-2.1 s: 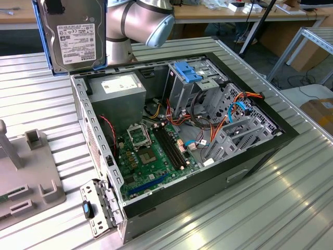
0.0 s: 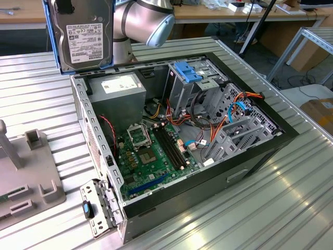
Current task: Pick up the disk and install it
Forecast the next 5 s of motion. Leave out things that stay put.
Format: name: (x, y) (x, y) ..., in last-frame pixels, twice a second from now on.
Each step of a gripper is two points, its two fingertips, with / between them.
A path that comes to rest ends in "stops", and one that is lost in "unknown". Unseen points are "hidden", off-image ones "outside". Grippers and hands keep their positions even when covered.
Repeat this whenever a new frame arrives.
hard disk in blue caddy: (82, 29) (83, 28) (84, 28) (84, 28) (85, 28) (86, 28) (87, 28) (89, 28) (91, 28) (93, 27) (95, 27)
gripper: (63, 6)/(68, 14) (64, 6)/(69, 14) (64, 6)/(69, 14) (66, 6)/(71, 14) (67, 6)/(72, 14) (68, 6)/(73, 13) (68, 6)/(73, 13) (71, 6)/(76, 13) (75, 6)/(81, 13) stops

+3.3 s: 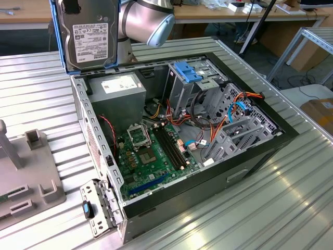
hard disk in blue caddy: (88, 28) (90, 28) (92, 28) (94, 27) (96, 27) (98, 27) (99, 27) (101, 27) (104, 27) (107, 26) (109, 26)
gripper: (70, 6)/(75, 13) (73, 6)/(79, 13) (77, 6)/(82, 13) (77, 6)/(83, 13) (79, 5)/(84, 13) (81, 5)/(86, 13) (81, 5)/(87, 13) (83, 5)/(89, 13) (86, 5)/(92, 13) (91, 5)/(97, 13) (93, 5)/(99, 13)

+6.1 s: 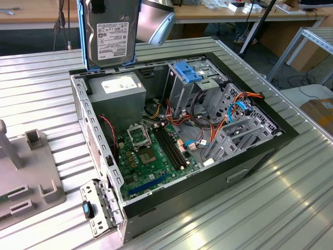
hard disk in blue caddy: (110, 26) (112, 26) (115, 26) (122, 25) (128, 24) (132, 24) (139, 32) (145, 39) (149, 44) (152, 48) (156, 53)
gripper: (93, 5)/(99, 13) (96, 5)/(102, 13) (100, 5)/(106, 12) (106, 5)/(112, 12) (114, 5)/(120, 12) (118, 5)/(125, 12) (123, 11)/(130, 18) (130, 20)/(138, 28) (134, 25)/(142, 34) (138, 30)/(146, 39) (142, 34)/(150, 43)

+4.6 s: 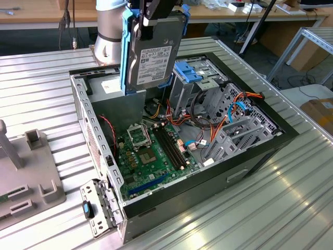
hard disk in blue caddy: (153, 49) (156, 53) (157, 54) (157, 54) (157, 54) (166, 53) (171, 53) (172, 54) (173, 54) (175, 54) (178, 53)
gripper: (139, 31)/(147, 40) (142, 35)/(151, 44) (142, 35)/(151, 44) (142, 35)/(151, 44) (144, 35)/(152, 44) (158, 34)/(166, 43) (158, 34)/(167, 43) (160, 35)/(169, 44) (161, 35)/(170, 44) (162, 35)/(171, 44) (167, 34)/(176, 43)

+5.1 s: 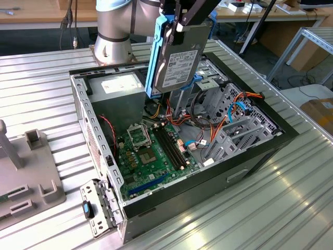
hard disk in blue caddy: (179, 53) (179, 53) (182, 52) (185, 53) (188, 57) (192, 60) (195, 63) (197, 67) (200, 71) (203, 75) (206, 78)
gripper: (167, 34)/(176, 43) (167, 34)/(176, 43) (171, 34)/(180, 43) (173, 34)/(182, 42) (174, 34)/(183, 42) (179, 39)/(188, 48) (185, 45)/(195, 54) (190, 51)/(200, 60) (195, 57)/(206, 67) stops

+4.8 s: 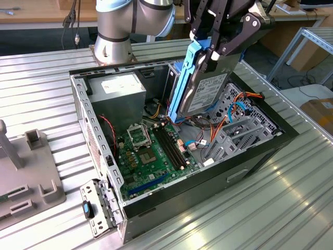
hard disk in blue caddy: (205, 78) (206, 78) (208, 78) (209, 78) (213, 77) (216, 76) (217, 76) (221, 78) (225, 82) (228, 85) (233, 86)
gripper: (197, 58)/(208, 69) (197, 58)/(208, 69) (198, 58)/(208, 69) (201, 58)/(212, 68) (204, 57)/(215, 68) (210, 56)/(221, 66) (210, 57)/(221, 67) (214, 61)/(225, 71) (217, 63)/(228, 73) (222, 65)/(234, 75) (228, 67)/(239, 78)

